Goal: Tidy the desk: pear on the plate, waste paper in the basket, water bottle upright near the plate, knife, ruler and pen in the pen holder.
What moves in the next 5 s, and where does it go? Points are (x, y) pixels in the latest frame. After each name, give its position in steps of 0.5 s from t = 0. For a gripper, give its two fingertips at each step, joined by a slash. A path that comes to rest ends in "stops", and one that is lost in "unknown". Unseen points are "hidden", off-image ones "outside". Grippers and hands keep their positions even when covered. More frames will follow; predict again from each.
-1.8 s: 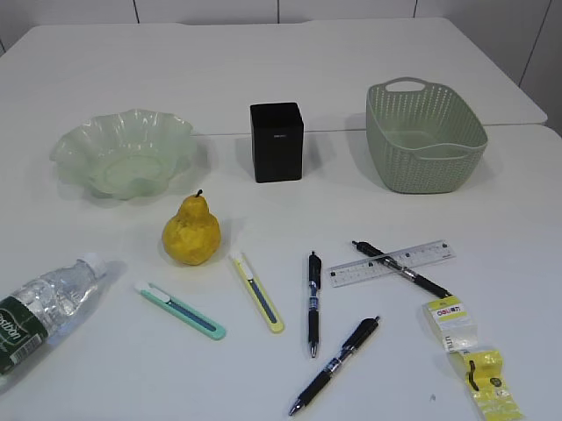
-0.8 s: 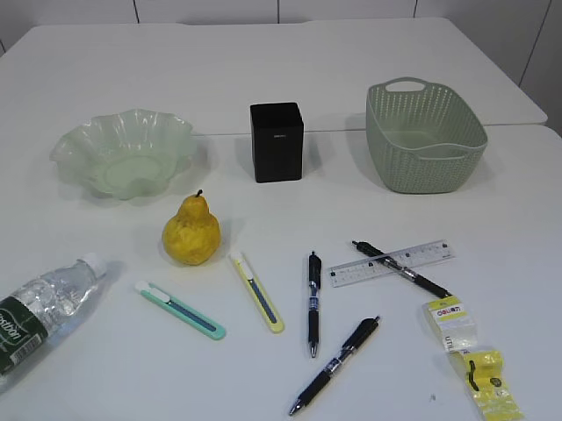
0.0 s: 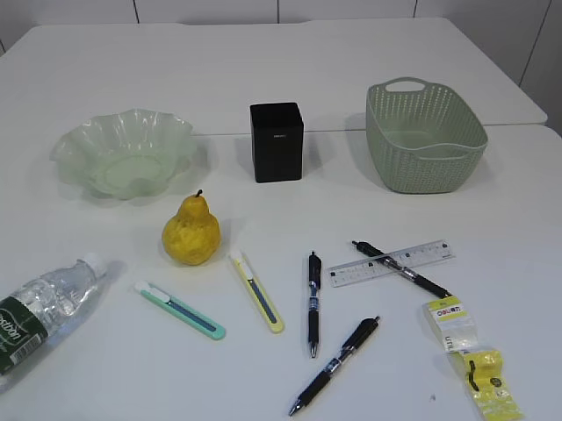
robot's left gripper: outside outside outside outside outside outside outside outside outside (9, 82)/(47, 86) (111, 132)/(143, 146)

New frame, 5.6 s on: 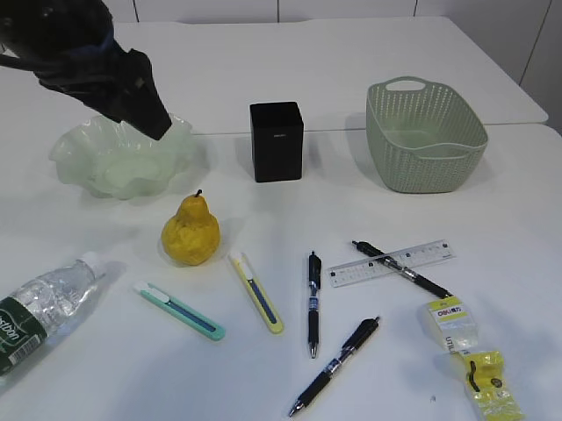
yellow pear: (191, 231) (191, 231) (191, 231) (191, 231) (191, 231) (191, 231) (191, 232) (192, 233) (193, 233) (179, 188) (156, 145)
robot's left gripper: (132, 118)/(163, 131) (150, 145)/(181, 156) (165, 163)/(198, 174) (175, 183)/(209, 195) (179, 198)/(213, 210) (185, 206)/(218, 218) (189, 212)/(216, 222) (192, 216)/(212, 223) (191, 217)/(210, 224) (182, 168)/(203, 175) (149, 123)/(172, 130)

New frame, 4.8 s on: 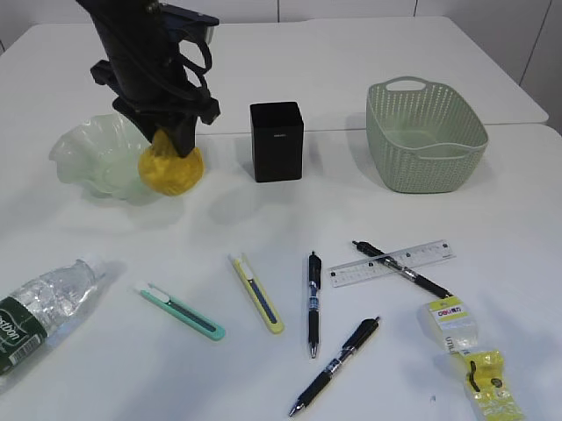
yellow pear: (170, 161) (130, 132) (112, 111) (121, 119) (122, 135) (123, 153) (127, 157) stops
robot's left gripper: (166, 141)/(188, 149) (116, 112)/(140, 117) (101, 88)/(124, 91) (114, 105)/(136, 107) (108, 120)/(129, 120) (115, 139)/(135, 139) (113, 140)/(140, 140) (107, 132)/(141, 132) (81, 114)/(119, 115) (73, 101)/(115, 98) (100, 53)/(144, 53)

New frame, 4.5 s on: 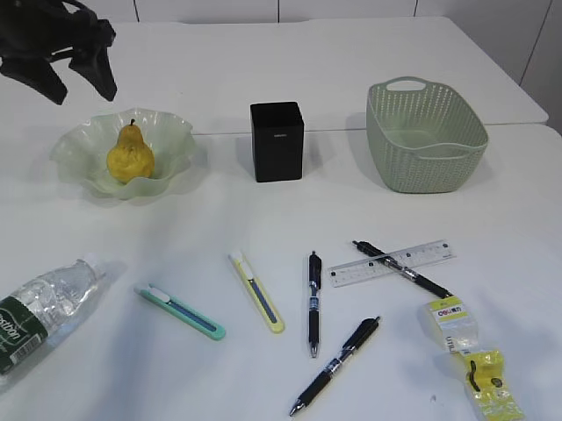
robot's left gripper: (73, 99)/(114, 96) (101, 51)/(145, 51) (71, 63)/(119, 67) outside/(40, 129) outside/(3, 194) outside/(2, 239) outside/(9, 284) outside/(12, 278) stops
robot's right gripper: outside outside outside outside outside (532, 276)/outside (524, 295)/outside (486, 322)/(535, 299) (494, 318)/(545, 294) (463, 326)/(510, 305) (486, 360)/(532, 337)

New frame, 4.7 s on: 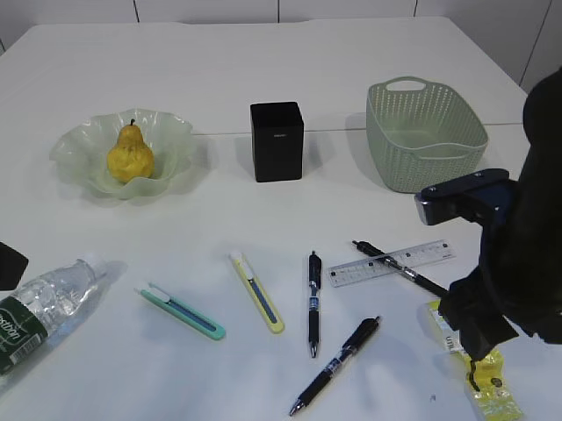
yellow and white paper wrapper: (472, 360) (472, 360) (472, 360) (472, 360) (472, 360) (472, 360) (472, 360) (468, 357) (470, 361) (473, 341) (467, 265)
robot's right gripper: (472, 349)/(519, 327) (484, 361)/(529, 338) (476, 366)/(521, 344) (470, 370)/(515, 350) (473, 365)/(519, 350) (466, 377)/(510, 363) (458, 372)/(502, 359) (459, 377)/(496, 366) (463, 376)/(491, 367) (474, 369)/(502, 360) (477, 292)/(506, 283)

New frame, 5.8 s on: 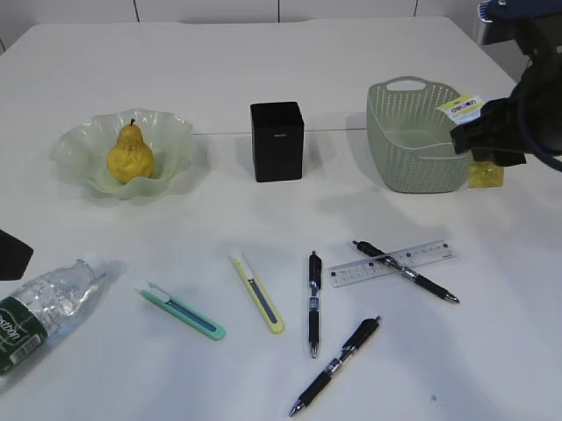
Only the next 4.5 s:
yellow and white paper wrapper: (473, 139) (467, 108) (452, 89) (429, 78) (426, 82) (422, 85) (419, 82) (421, 79) (410, 133) (407, 145)
robot's right gripper: (474, 154)/(506, 147) (464, 124)/(495, 117) (457, 104)/(485, 99) (427, 87)/(453, 82) (427, 91)/(452, 88) (418, 104)/(441, 100) (415, 94)/(438, 88) (415, 94)/(441, 88) (409, 114)/(440, 109) (424, 96)/(457, 88)

